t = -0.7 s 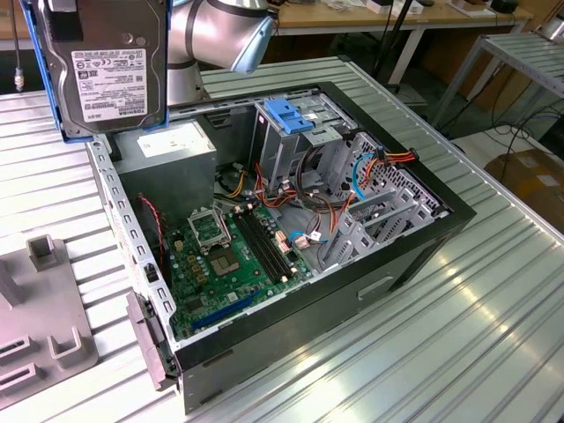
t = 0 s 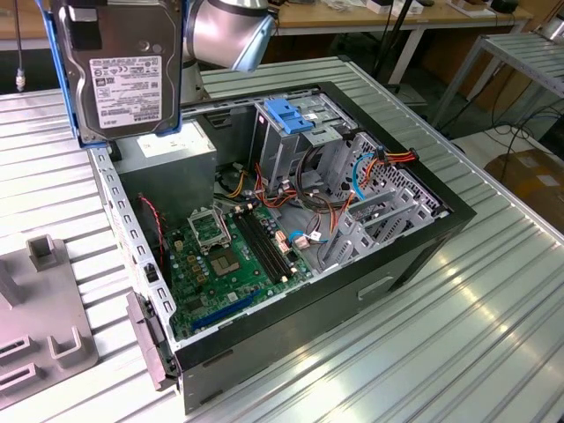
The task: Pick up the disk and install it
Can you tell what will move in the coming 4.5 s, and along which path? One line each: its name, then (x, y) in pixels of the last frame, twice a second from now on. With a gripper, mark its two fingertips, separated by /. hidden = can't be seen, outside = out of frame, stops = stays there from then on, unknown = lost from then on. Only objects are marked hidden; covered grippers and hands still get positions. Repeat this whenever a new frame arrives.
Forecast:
hard disk in blue caddy: (122, 63) (142, 67) (165, 70) (190, 72) (198, 74) (210, 76) (216, 77) (220, 78) stops
gripper: (84, 34)/(92, 51) (106, 38)/(115, 54) (129, 40)/(139, 56) (157, 45)/(168, 60) (167, 49)/(177, 63) (178, 52)/(189, 66) (190, 52)/(200, 67) stops

